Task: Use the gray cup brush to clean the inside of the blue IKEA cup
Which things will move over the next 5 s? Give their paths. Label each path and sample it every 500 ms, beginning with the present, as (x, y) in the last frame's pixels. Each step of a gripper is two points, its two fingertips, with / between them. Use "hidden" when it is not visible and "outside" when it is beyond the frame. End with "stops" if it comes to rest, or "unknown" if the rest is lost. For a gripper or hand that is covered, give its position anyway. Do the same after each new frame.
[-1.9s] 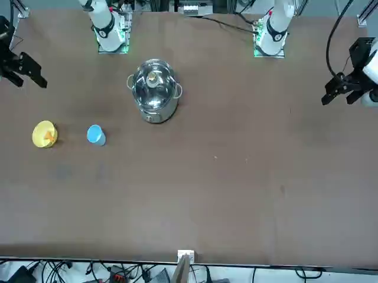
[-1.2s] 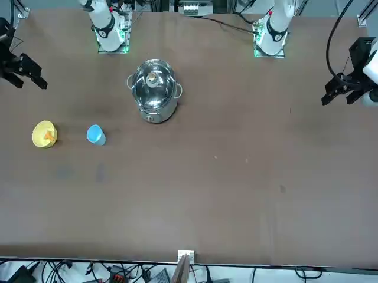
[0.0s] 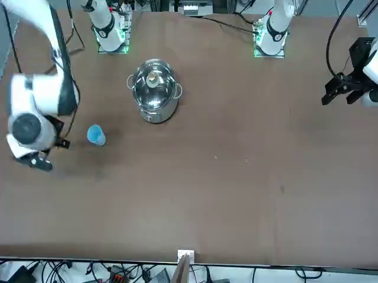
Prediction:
left gripper: (68, 145)/(52, 145) (62, 141)/(48, 138) (58, 141)/(46, 137) (55, 140)/(45, 137) (53, 140)/(44, 137) (52, 140)/(44, 137) (51, 140)/(44, 136) (51, 140)/(44, 136) (51, 139)/(46, 135) (53, 136)/(48, 131) (62, 135)/(59, 129)

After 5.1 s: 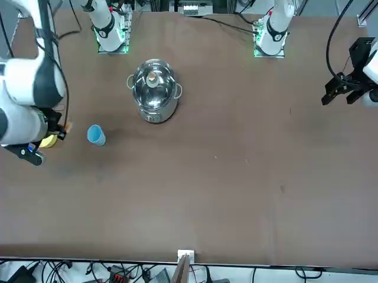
small orange cup brush: (67, 127) (83, 131) (93, 132) (93, 131) (90, 130) (91, 132) (90, 132) (90, 136) (93, 139) (95, 134) (92, 129)
left gripper: (65, 135)/(62, 129) (79, 135)/(79, 129) (89, 133)/(90, 128) (90, 130)/(91, 125) (86, 130)/(87, 125) (87, 132)/(88, 127) (86, 133)/(88, 128) (86, 137)/(87, 132) (90, 140)/(92, 135) (93, 138)/(94, 132) (89, 134)/(90, 127)

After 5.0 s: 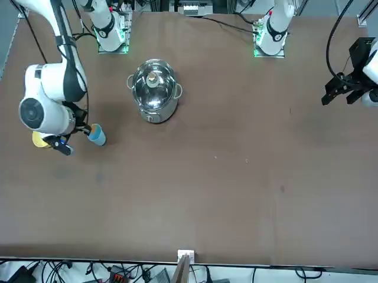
small orange cup brush: (92, 129) (84, 135) (91, 140) (97, 132) (93, 127) (88, 133) (92, 137) (91, 134) (90, 131) (88, 129) (82, 129)
left gripper: (89, 134)/(90, 127) (79, 140)/(81, 133) (86, 144)/(89, 137) (94, 140)/(96, 131) (89, 137)/(91, 128) (82, 143)/(85, 133) (87, 148)/(90, 137) (87, 146)/(89, 135) (86, 145)/(88, 132) (84, 143)/(86, 130) (78, 142)/(80, 130)

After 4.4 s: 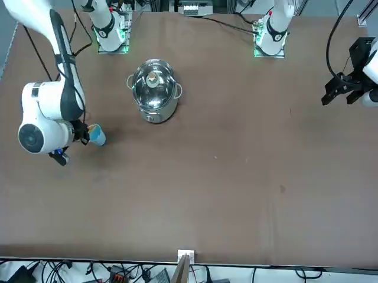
small orange cup brush: (90, 129) (83, 129) (77, 129) (70, 129) hidden hidden hidden hidden hidden hidden (49, 137)
left gripper: (86, 143)/(87, 130) (79, 142)/(81, 130) (73, 142)/(75, 130) (67, 141)/(68, 130) (54, 140)/(53, 130) (50, 140)/(48, 131) (51, 139)/(49, 132) (53, 140)/(48, 133) (54, 141)/(47, 134) (55, 141)/(45, 136) (49, 138)/(35, 134)

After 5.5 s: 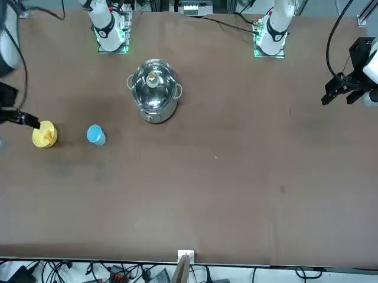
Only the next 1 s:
left gripper: (39, 126)/(25, 122) (39, 106)/(15, 102) (42, 93)/(17, 90)

